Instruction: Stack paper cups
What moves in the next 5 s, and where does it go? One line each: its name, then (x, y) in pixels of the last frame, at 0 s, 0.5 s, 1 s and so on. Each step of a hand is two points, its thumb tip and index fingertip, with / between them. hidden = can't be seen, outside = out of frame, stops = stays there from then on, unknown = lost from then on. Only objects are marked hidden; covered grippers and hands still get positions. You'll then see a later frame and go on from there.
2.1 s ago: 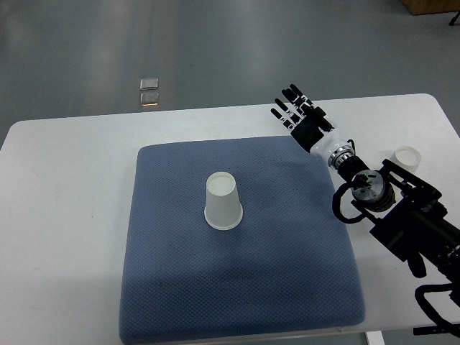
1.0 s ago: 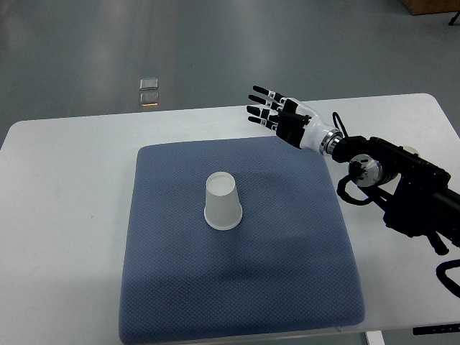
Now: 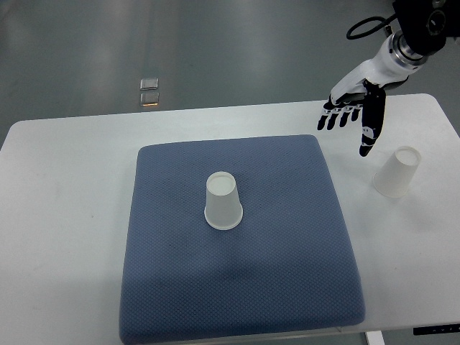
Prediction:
white paper cup: (397, 172) (397, 172) (397, 172) (397, 172) (397, 172) (397, 172) (396, 172) (396, 172) (411, 147) (427, 111) (428, 45)
black and white robot hand: (363, 155)/(319, 129) (396, 135)/(351, 108) (430, 133)/(393, 106) (437, 156)/(410, 129) (423, 161)/(400, 133) (416, 168)/(396, 140) (413, 173)/(394, 144) (411, 176)/(393, 147) (428, 148)/(410, 122) (445, 106)/(429, 84) (446, 29)/(433, 14)

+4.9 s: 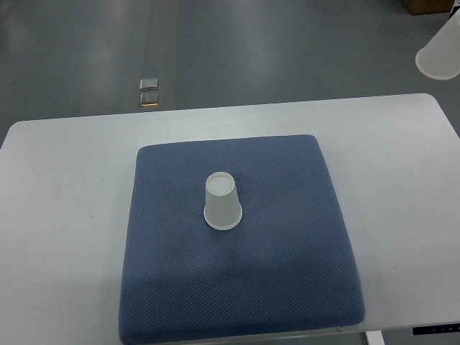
white paper cup: (443, 47) (366, 40) (291, 76) (226, 112) (205, 143) (209, 159) (217, 158) (224, 157) (223, 157) (218, 161) (222, 165)
black and white robot hand: (459, 27)/(451, 14) (389, 37)/(362, 13) (313, 73)/(283, 50) (246, 107)/(213, 86) (224, 138)/(191, 119) (226, 154)/(194, 135) (233, 153)/(202, 135) (239, 153)/(210, 134) (239, 153)/(211, 134) (234, 158)/(207, 138) (238, 162)/(211, 142)

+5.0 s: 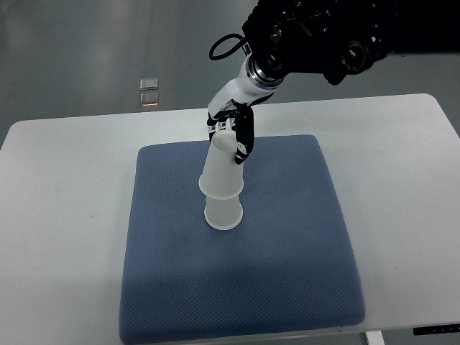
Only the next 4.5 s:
white paper cup: (222, 165) (226, 170) (226, 171) (224, 183) (223, 195) (223, 198) stops
black and white robot hand: (238, 162)/(211, 142) (242, 167)/(216, 147) (242, 169)/(216, 149) (241, 173)/(212, 151) (240, 177)/(208, 153) (215, 143)/(190, 112) (243, 56)/(223, 36) (299, 35)/(278, 21) (347, 79)/(324, 56) (348, 96)/(324, 71)

